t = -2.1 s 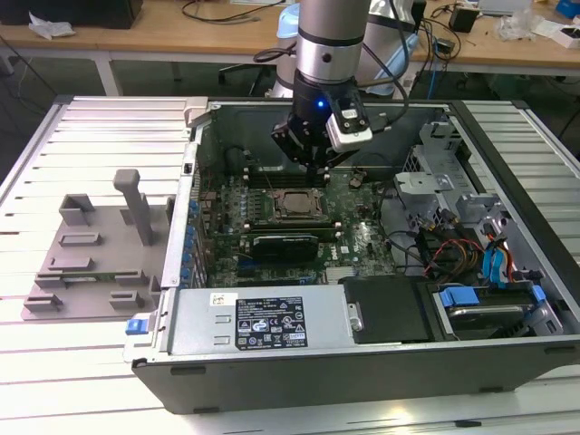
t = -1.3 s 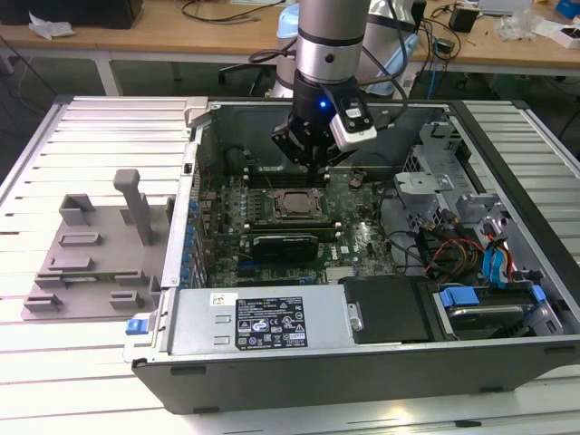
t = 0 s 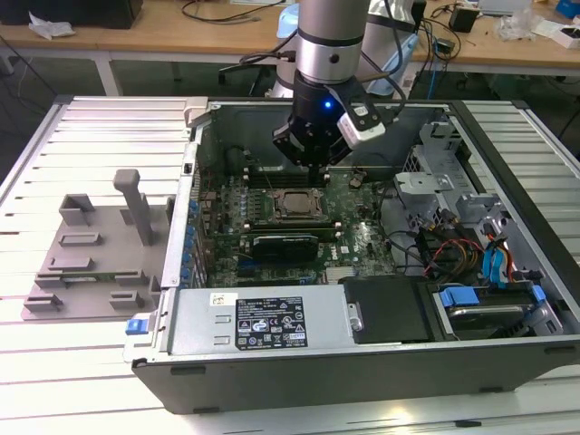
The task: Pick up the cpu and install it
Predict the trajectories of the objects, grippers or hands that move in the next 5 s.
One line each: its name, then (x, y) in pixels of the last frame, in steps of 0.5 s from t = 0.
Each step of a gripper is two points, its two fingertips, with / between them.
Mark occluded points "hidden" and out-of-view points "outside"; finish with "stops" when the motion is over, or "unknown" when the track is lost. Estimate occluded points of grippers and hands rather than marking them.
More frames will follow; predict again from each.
gripper: (311, 185)/(311, 185) (311, 183)/(311, 183) (309, 183)/(309, 183) (294, 182)/(294, 182) (278, 181)/(278, 181) (266, 180)/(266, 180) (253, 177)/(253, 177) (250, 170)/(250, 171) (254, 170)/(253, 170) (258, 170)/(257, 170) (263, 169)/(262, 169)

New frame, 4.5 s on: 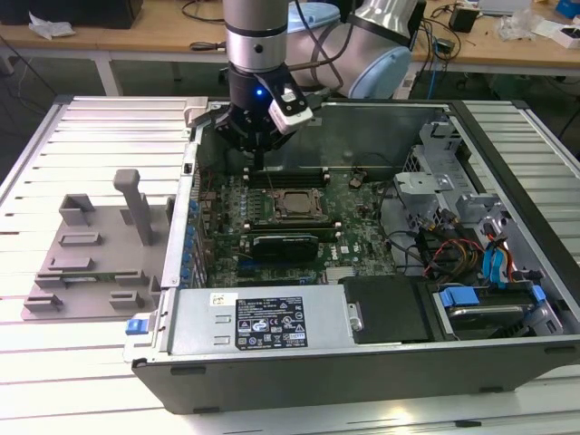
metal CPU socket lever: (268, 178) (271, 177) (274, 177) (277, 177) (284, 179) (290, 181) stops
gripper: (258, 170)/(257, 170) (263, 169)/(262, 169) (267, 169)/(267, 169) (274, 169)/(274, 169) (280, 169)/(279, 169) (287, 169)/(286, 169) (291, 169)/(290, 169) (293, 169)/(293, 169) (291, 169)/(291, 169) (285, 173)/(284, 173) (284, 178)/(284, 178)

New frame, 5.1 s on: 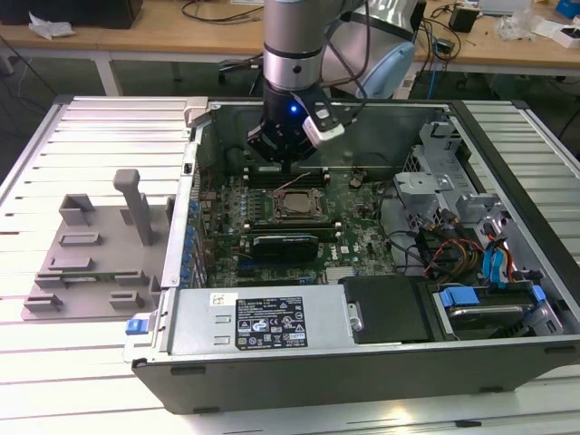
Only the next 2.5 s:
gripper: (284, 178)/(284, 178) (283, 180)/(283, 180) (288, 181)/(287, 181) (292, 183)/(292, 183) (296, 185)/(295, 185) (300, 186)/(300, 186)

